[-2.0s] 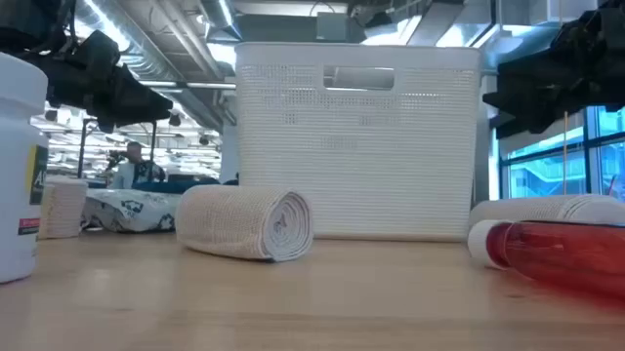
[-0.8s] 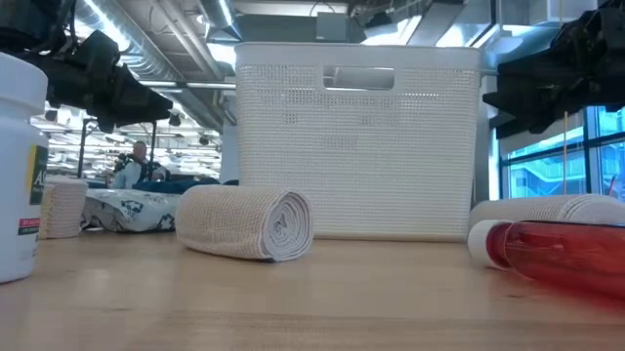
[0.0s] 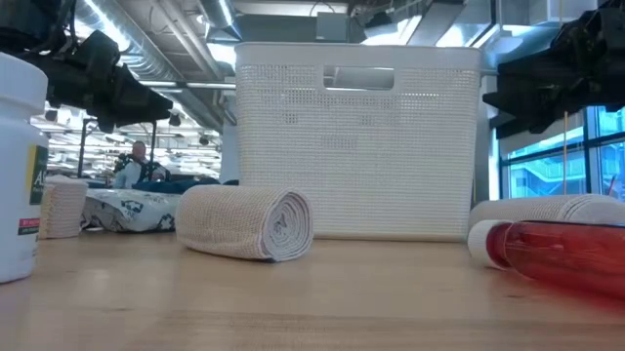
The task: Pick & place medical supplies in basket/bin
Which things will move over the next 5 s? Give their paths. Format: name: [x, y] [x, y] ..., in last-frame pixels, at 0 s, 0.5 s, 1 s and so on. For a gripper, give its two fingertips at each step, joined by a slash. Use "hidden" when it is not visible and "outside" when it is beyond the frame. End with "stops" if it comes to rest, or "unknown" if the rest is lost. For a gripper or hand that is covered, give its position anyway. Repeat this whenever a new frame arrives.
beige elastic bandage roll: [552, 225] [552, 225] [552, 225] [552, 225] [552, 225] [552, 225] [552, 225] [549, 224] [552, 175] hidden hidden
robot's right gripper: [496, 60]/[483, 89] [495, 58]/[483, 88] [499, 10]/[490, 50] outside/[485, 26] outside outside [526, 118]/[583, 139] [516, 231]/[577, 240] [556, 169]/[577, 177] outside outside

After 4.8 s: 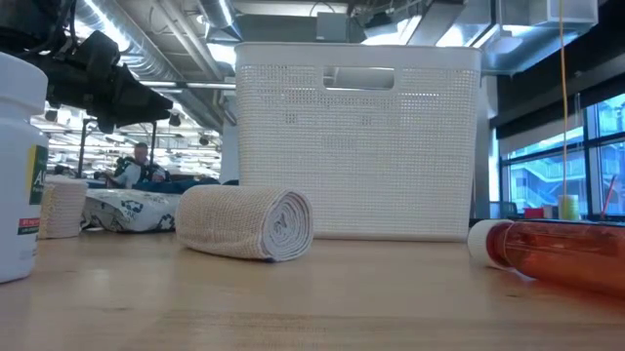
robot's right gripper: outside [342, 47]/[344, 50] [364, 164]/[363, 161] [367, 204]/[364, 199] [371, 201]/[365, 187] [338, 131]/[341, 119] [305, 17]/[322, 23] outside outside [205, 35]/[259, 62] [209, 178]/[260, 173]

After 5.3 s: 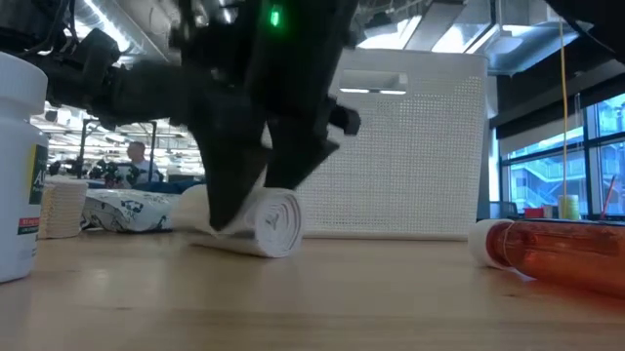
beige elastic bandage roll: [238, 220] [228, 217] [228, 212] hidden hidden hidden hidden hidden hidden hidden hidden
robot's right gripper: [220, 212]/[266, 200] [223, 241]/[256, 229] [215, 109]/[234, 117] outside [361, 80]/[361, 80] [359, 149]/[358, 148] [372, 191]/[369, 188] [379, 197]/[376, 192] [381, 187]/[377, 176] [328, 80]/[336, 87] outside/[314, 26]

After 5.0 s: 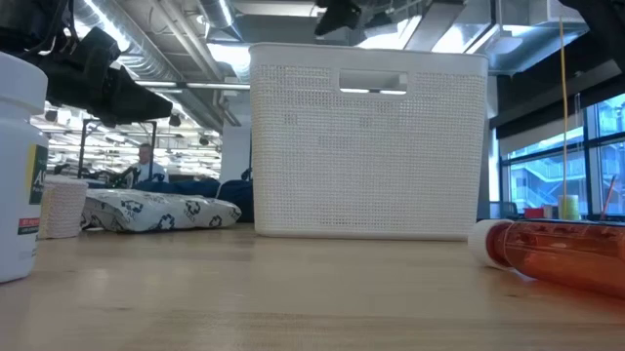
robot's left gripper: [172, 113]/[173, 107] [175, 98]/[173, 90] outside outside [189, 2]/outside [129, 89]/[129, 71] [112, 121]/[122, 106] [73, 155]/[97, 146] [62, 163]/[92, 167] [30, 193]/[64, 205] [32, 208]/[56, 216]
robot's right gripper: outside/[316, 26] outside outside outside outside outside/[419, 21] outside/[427, 14] outside/[426, 12] stops

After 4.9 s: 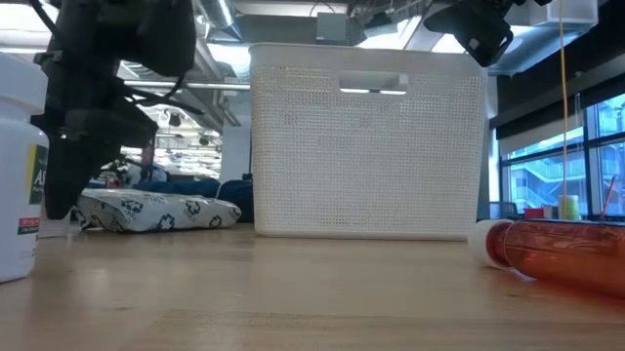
small beige bandage roll: [50, 208] hidden hidden hidden hidden hidden [318, 0] [321, 1] hidden hidden hidden
robot's left gripper: [29, 207]/[57, 217] [73, 160]/[86, 156] outside outside outside outside outside outside outside [228, 4]/outside [230, 12]/outside
robot's right gripper: outside/[422, 11] outside outside outside outside outside outside outside outside [374, 102]/[374, 102] [391, 176]/[390, 176]

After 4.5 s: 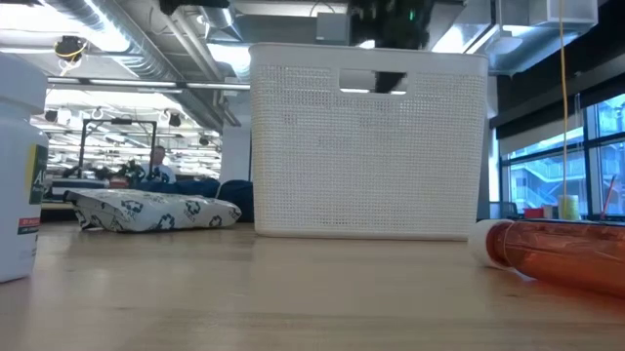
white packet with blue logos: [153, 211] [153, 211] [153, 211] [153, 211] [153, 211] [153, 211] [153, 211] [154, 210] [154, 208] [140, 210] [125, 212]
robot's left gripper: [228, 4]/outside [230, 12]/outside [228, 15]/outside [227, 16]/outside [225, 18]/outside [191, 67]/[205, 54] [165, 132]/[178, 133] [165, 160]/[165, 160] [157, 201]/[157, 201] [127, 203]/[127, 203] [108, 197]/[108, 197]
robot's right gripper: [374, 102]/[374, 102] [391, 176]/[390, 176] [396, 191]/[394, 190] [388, 151]/[385, 148] outside/[358, 7] outside outside outside outside outside/[418, 27] [384, 18]/[385, 48]

